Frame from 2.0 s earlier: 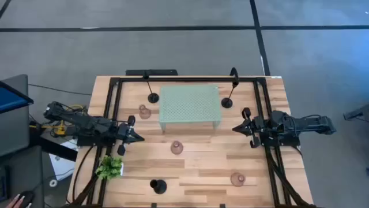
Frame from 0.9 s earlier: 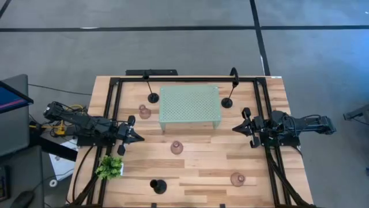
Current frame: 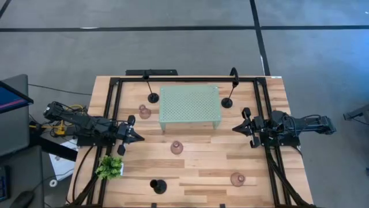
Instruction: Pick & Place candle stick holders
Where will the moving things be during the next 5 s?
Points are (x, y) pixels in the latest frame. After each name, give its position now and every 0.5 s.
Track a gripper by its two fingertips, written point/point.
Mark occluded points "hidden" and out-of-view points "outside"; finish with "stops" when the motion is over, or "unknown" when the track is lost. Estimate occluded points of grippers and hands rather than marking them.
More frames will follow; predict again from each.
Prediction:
tall thin black candlestick holder: (229, 95) (229, 95) (229, 95) (229, 95) (229, 95) (229, 95) (229, 95) (229, 95) (229, 95) (228, 94) (230, 83)
robot's left gripper: (145, 140)/(145, 140) (145, 140)/(145, 140) (145, 139)/(145, 140) (146, 134)/(146, 134) stops
robot's right gripper: (233, 129)/(233, 129) (233, 129)/(233, 129) (232, 129)/(232, 129) (232, 113)/(232, 113) (232, 106)/(232, 106) (233, 101)/(237, 96) (231, 97)/(237, 93) (230, 93)/(235, 90) (230, 90)/(233, 89) (231, 89)/(231, 88) (231, 78)/(231, 78)

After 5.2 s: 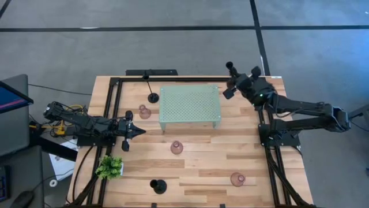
tall thin black candlestick holder: (231, 77) (206, 83) (197, 84) (191, 83) stops
robot's right gripper: (229, 71)/(229, 71) (206, 78)/(206, 78) (190, 78)/(190, 78) (191, 75)/(191, 75) (190, 77)/(190, 77) (191, 78)/(193, 74) (210, 85)/(212, 80) (223, 103)/(223, 100) (222, 114)/(222, 112) (228, 128)/(228, 126) (230, 141)/(230, 139)

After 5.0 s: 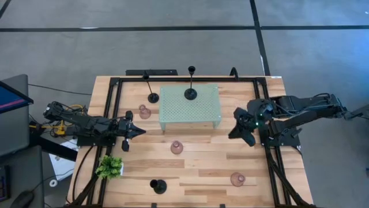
pink glass candle holder: (238, 179) (238, 179) (238, 179) (238, 179) (238, 179) (238, 179) (238, 180) (235, 177) (228, 169) (221, 162) (213, 156)
robot's right gripper: (229, 139)/(229, 137) (232, 167)/(232, 165) (239, 186)/(240, 184) (244, 178)/(246, 177) (242, 175)/(243, 173) (242, 176)/(243, 174) (243, 180)/(244, 178) (243, 180)/(243, 179) (241, 178)/(241, 177) (226, 162)/(226, 161) (212, 146)/(212, 145)

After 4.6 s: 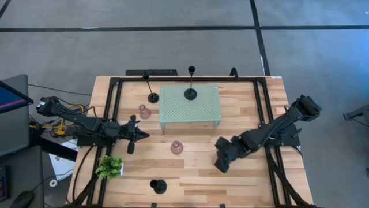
pink glass candle holder: (219, 159) (210, 155) (204, 152) (205, 153) (208, 153) stops
robot's right gripper: (221, 157)/(222, 157) (211, 145)/(212, 144) (208, 150)/(209, 149) (210, 150)/(210, 149) (210, 150)/(211, 148) (209, 149)/(211, 146) (217, 146)/(217, 145) (223, 153)/(223, 153) (215, 157)/(217, 151) (207, 155)/(212, 144) (204, 152)/(206, 146)

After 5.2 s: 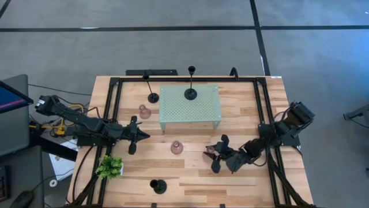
pink glass candle holder: (209, 153) (205, 145) (193, 122) (192, 112) (192, 110) stops
robot's right gripper: (204, 152)/(206, 148) (200, 142)/(201, 137) (187, 120)/(189, 116) (185, 109)/(188, 105) (186, 105)/(188, 101) (182, 107)/(189, 98) (182, 108)/(187, 96) (205, 118)/(207, 110) (213, 134)/(213, 134) (209, 144)/(209, 144) (213, 131)/(213, 131)

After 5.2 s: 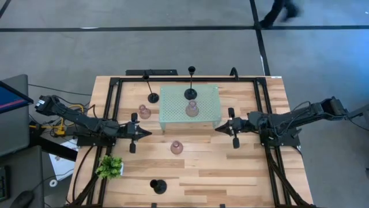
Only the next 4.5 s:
robot's left gripper: (152, 134)/(152, 134) (152, 133)/(152, 134) (152, 133)/(152, 134) (152, 126)/(152, 126) (151, 120)/(151, 120) (144, 109)/(144, 109) (140, 101)/(143, 104) (141, 97)/(146, 102) (139, 91)/(145, 96) (142, 87)/(148, 92)

